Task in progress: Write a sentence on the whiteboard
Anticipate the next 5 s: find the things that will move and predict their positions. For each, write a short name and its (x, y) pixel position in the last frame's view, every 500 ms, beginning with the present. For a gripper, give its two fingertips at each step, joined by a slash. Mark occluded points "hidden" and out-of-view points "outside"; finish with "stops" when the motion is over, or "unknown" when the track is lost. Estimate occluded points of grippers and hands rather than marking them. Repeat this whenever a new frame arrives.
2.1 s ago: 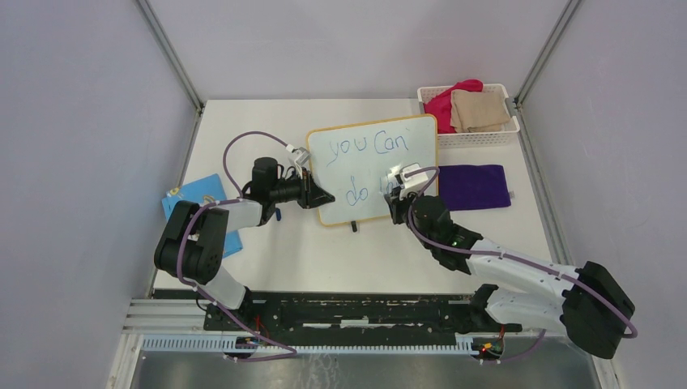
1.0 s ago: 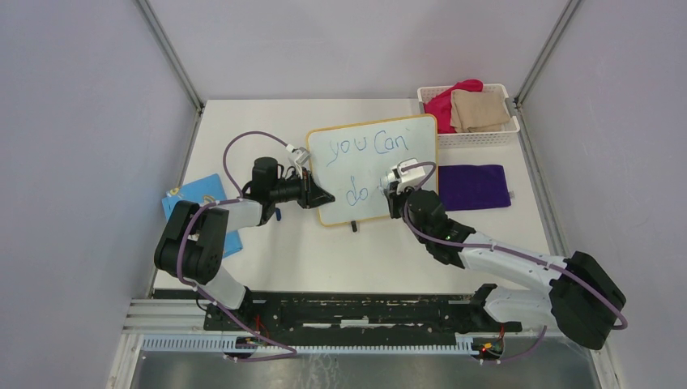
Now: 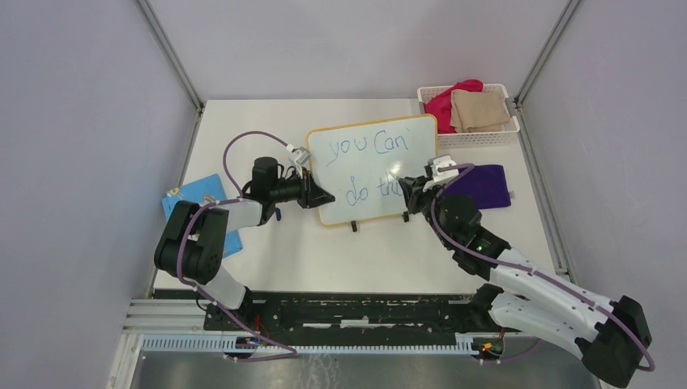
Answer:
white marker pen: (403, 181) (424, 194) (427, 194) (424, 191) (423, 195) stops
robot's right gripper: (402, 178)/(405, 177) (427, 194)/(430, 193) (426, 191)/(428, 191) (424, 189)/(426, 189) (423, 194)/(425, 194) stops

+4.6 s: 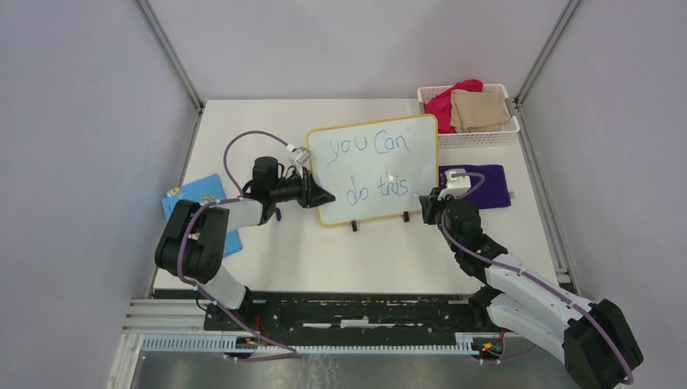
robot's left gripper: (332, 197)/(334, 199) (332, 197)/(334, 198) (332, 197)/(335, 198) (332, 197)/(335, 198) (332, 196)/(335, 198) (323, 212)/(332, 215) (306, 200)/(325, 206) (246, 202)/(275, 195) (253, 212)/(281, 204) (265, 218)/(286, 213) (271, 215)/(286, 211)

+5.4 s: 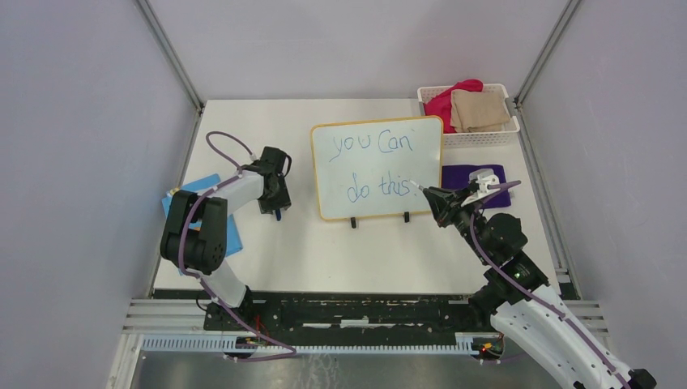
white marker pen: (426, 190) (426, 190) (426, 190) (426, 190) (425, 190) (424, 190) (422, 192) (383, 181) (353, 207) (342, 207) (338, 205)
blue marker cap: (278, 214) (278, 214) (278, 214) (277, 214) (277, 218) (276, 216) (273, 207) (284, 167) (288, 151) (283, 160) (278, 152)
robot's left gripper: (272, 212)/(284, 208) (273, 211)/(282, 208) (273, 212)/(282, 210) (276, 212)/(279, 211) (275, 213)/(278, 213) (272, 214)/(274, 214) (270, 202)/(272, 201) (278, 159)/(280, 158) (284, 143)/(284, 142) (278, 148)/(277, 148) (271, 142)/(270, 142)
robot's right gripper: (425, 189)/(427, 188) (425, 189)/(427, 188) (425, 189)/(427, 188) (425, 189)/(427, 188) (424, 189)/(426, 188) (424, 188)/(426, 187) (421, 190)/(423, 189) (388, 177)/(390, 175) (353, 206)/(355, 203) (345, 206)/(348, 204) (336, 209)/(339, 207)

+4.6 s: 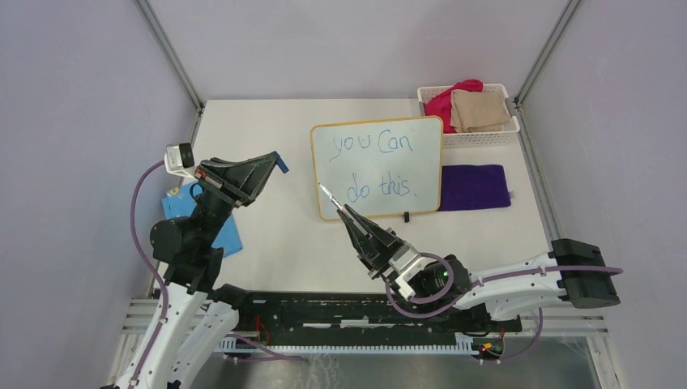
white marker pen: (339, 206) (337, 204) (361, 196) (357, 198) (340, 195) (336, 194) (332, 194) (329, 194) (326, 195) stops
blue marker cap: (281, 163) (277, 147) (303, 141) (312, 141) (305, 146) (302, 150) (301, 151) (301, 153) (300, 154) stops
robot's left gripper: (276, 151)/(276, 151) (272, 135)/(271, 135) (311, 132)/(310, 131) (307, 131)/(306, 130) (300, 135)/(299, 134) (296, 139)/(295, 138) (295, 140)/(294, 139) (295, 142)/(294, 141) (296, 143)/(295, 143) stops
robot's right gripper: (340, 209)/(343, 207) (338, 208)/(341, 205) (375, 197)/(378, 195) (358, 200)/(361, 197) (338, 198)/(341, 195) (335, 196)/(338, 194) (332, 196)/(335, 193) (328, 196)/(331, 194) stops

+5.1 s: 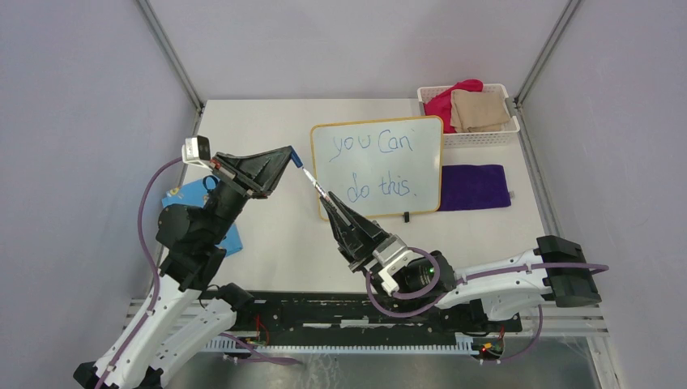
white marker pen: (323, 194) (323, 194) (321, 194) (320, 192) (320, 192) (318, 192) (315, 191) (312, 187) (311, 183) (307, 180) (305, 181)
robot's right gripper: (323, 196)/(326, 194) (323, 195)/(327, 193) (320, 196)/(324, 194) (320, 195)/(323, 192) (318, 194)/(321, 191) (316, 192)/(319, 190) (312, 187)/(316, 185) (309, 184)/(312, 182) (308, 177)/(312, 175) (305, 171)/(308, 169) (303, 174)/(306, 172)

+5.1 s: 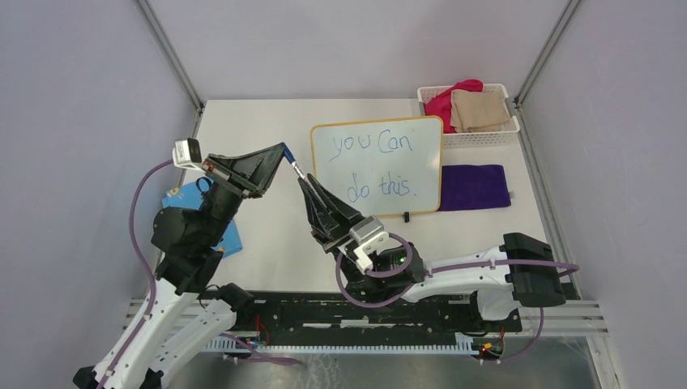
white marker pen: (305, 182) (312, 172) (334, 175) (343, 179) (343, 180) (341, 180) (341, 181) (340, 182) (339, 181) (339, 177) (334, 171)
blue marker cap: (289, 154) (294, 143) (314, 149) (323, 155) (323, 155) (321, 158) (320, 159) (319, 159) (319, 158) (318, 152) (311, 144)
robot's left gripper: (286, 146)/(286, 145) (294, 154)/(291, 152) (291, 140)/(288, 144) (320, 141)/(318, 146) (318, 140)/(314, 146) (322, 145)/(319, 149) (325, 146)/(323, 149) (324, 147)/(323, 148) (326, 149)/(325, 149) (329, 145)/(328, 146) (334, 147)/(333, 148)
robot's right gripper: (303, 174)/(307, 172) (310, 167)/(313, 166) (336, 172)/(339, 169) (344, 178)/(346, 175) (343, 178)/(346, 176) (341, 179)/(344, 177) (339, 180)/(342, 178) (339, 180)/(342, 178) (339, 179)/(342, 177) (339, 174)/(342, 172) (335, 167)/(338, 164)

